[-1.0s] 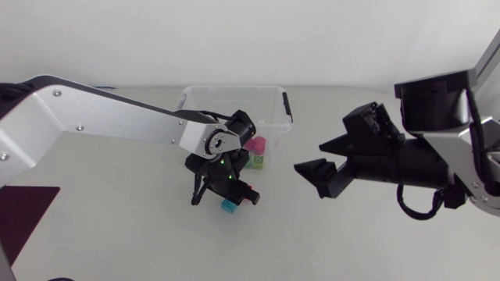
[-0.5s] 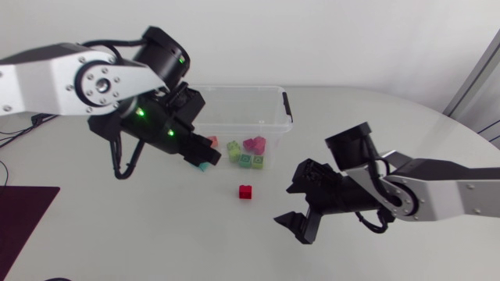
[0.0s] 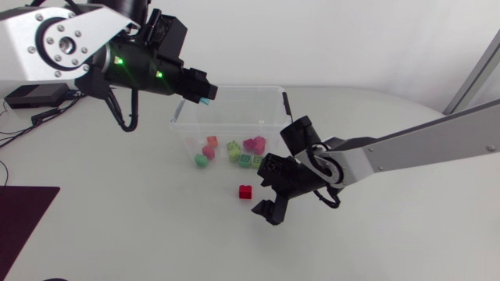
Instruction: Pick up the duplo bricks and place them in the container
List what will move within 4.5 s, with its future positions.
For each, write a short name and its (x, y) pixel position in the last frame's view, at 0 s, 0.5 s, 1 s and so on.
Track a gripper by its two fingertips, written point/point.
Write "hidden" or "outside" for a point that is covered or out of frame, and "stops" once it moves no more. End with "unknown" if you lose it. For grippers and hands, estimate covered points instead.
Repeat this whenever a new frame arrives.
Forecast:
blue duplo brick: (203, 98) (224, 105) (214, 160) stops
red duplo brick: (245, 192) (245, 192) (243, 194) (252, 172) (263, 119) (250, 110) (248, 140) stops
robot's left gripper: (199, 91)/(211, 95) (219, 100)/(228, 103) (205, 97)/(231, 106) (161, 87)/(195, 100) (109, 122)/(147, 138) (58, 138)/(105, 153) (12, 140)/(70, 154) outside/(61, 156) (33, 160)/(86, 167) (64, 175)/(107, 177)
robot's right gripper: (253, 216)/(263, 189) (244, 203)/(253, 180) (247, 202)/(250, 192) (254, 191)/(257, 182) (266, 129)/(272, 120) (249, 104)/(263, 93) (291, 78)/(332, 56) (409, 89)/(472, 72) (408, 140)/(463, 132) (390, 175)/(434, 174)

